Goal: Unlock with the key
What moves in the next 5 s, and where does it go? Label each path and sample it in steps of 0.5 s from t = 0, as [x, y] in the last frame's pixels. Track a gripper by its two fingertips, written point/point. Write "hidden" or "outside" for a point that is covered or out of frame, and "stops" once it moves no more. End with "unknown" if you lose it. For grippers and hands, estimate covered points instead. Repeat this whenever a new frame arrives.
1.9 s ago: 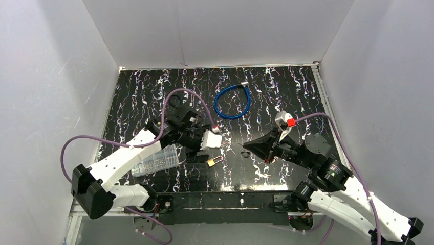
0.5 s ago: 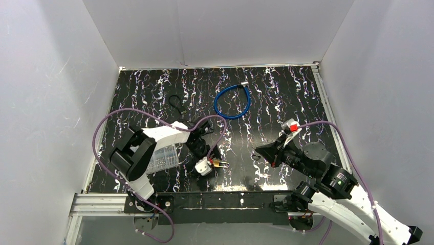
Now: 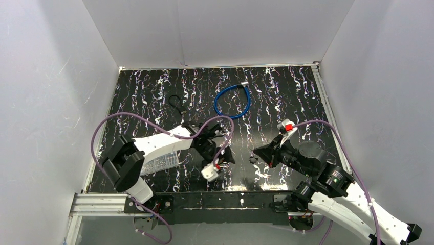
black-headed keys on a ring: [254, 156] [257, 153] [259, 152] stops
left gripper: [234, 162]/[218, 168] [238, 159]/[221, 170] [239, 158]/[221, 169] [231, 161]/[215, 165] [226, 163]/[211, 162] [228, 163]/[213, 160] [230, 163]/[214, 158] [230, 162]/[214, 157] [229, 162]/[213, 157] [227, 163]/[211, 158] [225, 164]/[208, 160]
right gripper: [254, 150]/[254, 152] [257, 147]/[257, 149] [259, 145]/[259, 147] [260, 146]/[260, 148] stops

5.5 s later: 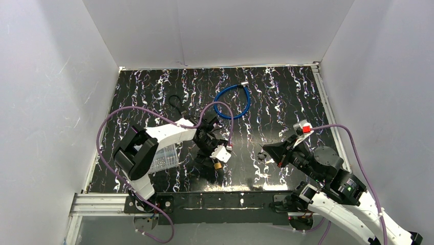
brass padlock: [217, 163] hidden hidden hidden hidden hidden [208, 139] [207, 138] [210, 143] [213, 148] [215, 151]
black-headed keys on a ring: [262, 153] [262, 152] [264, 151] [265, 151] [266, 152] [265, 152] [260, 146] [254, 143] [249, 139] [243, 145] [235, 153]
left gripper: [222, 166]/[205, 161] [221, 168]/[204, 167] [222, 167]/[206, 168] [223, 165]/[209, 167] [223, 164]/[212, 166] [225, 157]/[218, 159] [215, 138]/[212, 144] [212, 133]/[209, 141] [215, 139]/[211, 145] [217, 145]/[212, 152] [219, 149]/[213, 155]
right gripper: [263, 146]/[263, 148] [264, 146]/[264, 148] [265, 144]/[265, 146] [266, 145]/[266, 147] [267, 145]/[267, 147] [266, 145]/[266, 147] [261, 139]/[261, 141] [255, 136]/[255, 138] [248, 133]/[248, 135] [241, 139]/[241, 141] [234, 148]/[234, 150]

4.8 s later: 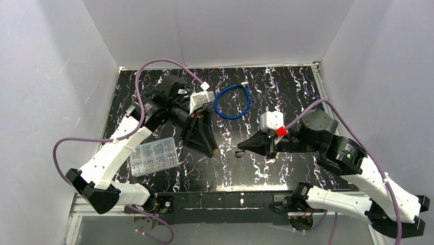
brass padlock: [214, 152] [217, 155] [221, 162] [221, 162] [222, 162] [222, 163] [221, 163] [221, 163] [220, 165] [208, 171] [201, 173]
black-headed keys on a ring: [239, 150] [234, 155] [231, 158] [232, 160] [231, 160] [232, 161] [232, 163] [232, 164] [230, 166] [226, 163] [231, 160]
left gripper: [218, 149]/[212, 156] [221, 153]/[216, 159] [225, 159]/[219, 165] [225, 160]/[219, 166] [226, 160]/[219, 166] [226, 160]/[219, 166] [225, 160]/[219, 167] [225, 161]/[219, 167] [224, 162]/[218, 168] [218, 152]/[214, 156] [212, 142]/[206, 145]
right gripper: [237, 145]/[237, 147] [233, 151]/[233, 153] [231, 155]/[231, 157] [231, 157]/[231, 159] [230, 157]/[230, 159] [229, 158]/[230, 160] [230, 159]/[231, 161] [229, 160]/[230, 162] [228, 162]/[229, 164] [224, 161]/[224, 163] [229, 157]/[229, 159]

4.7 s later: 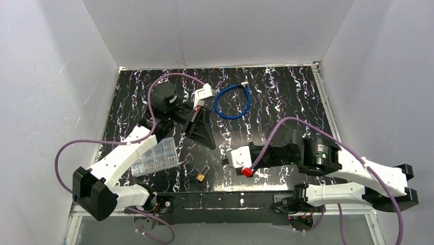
brass padlock: [203, 174] [200, 172] [197, 170] hidden hidden hidden hidden hidden [203, 129] stops
black-headed keys on a ring: [224, 162] [237, 158] [250, 154] [254, 153] [254, 151] [254, 151] [252, 152] [251, 153] [248, 153] [236, 150] [225, 147]
left gripper: [216, 146]/[212, 150] [208, 138]/[200, 141] [201, 129]/[188, 132] [201, 142]/[187, 145] [202, 160]/[189, 164] [204, 165]/[192, 171] [205, 152]/[196, 157] [205, 138]/[201, 144] [206, 126]/[205, 132] stops
right gripper: [222, 160]/[222, 162] [235, 153]/[235, 155] [248, 146]/[248, 148] [252, 144]/[252, 146] [254, 144]/[254, 146] [254, 144]/[254, 146] [252, 145]/[252, 147] [250, 146]/[250, 148] [247, 147]/[247, 149] [235, 144]/[235, 146] [224, 141]/[224, 143]

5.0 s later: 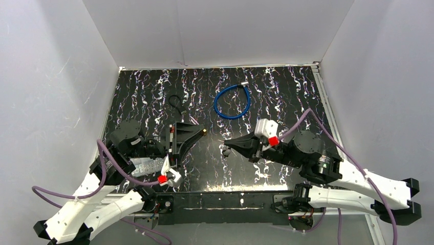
brass padlock: [202, 130] [200, 126] [199, 122] [199, 122] [199, 122] [199, 122] [199, 122] stops
black-headed keys on a ring: [226, 148] [220, 145] [214, 142] [212, 138] [210, 135] [209, 134] stops
left gripper: [205, 128]/[204, 134] [203, 124]/[202, 130] [201, 120]/[200, 126] [201, 120]/[199, 126] [201, 120]/[199, 126] [201, 120]/[199, 127] [201, 120]/[199, 126] [201, 119]/[199, 125] stops
right gripper: [224, 141]/[224, 143] [219, 138]/[219, 140] [213, 134]/[213, 136] [209, 132]/[209, 134] [207, 129]/[207, 131] [206, 128]/[206, 130] [206, 127]/[206, 129] stops

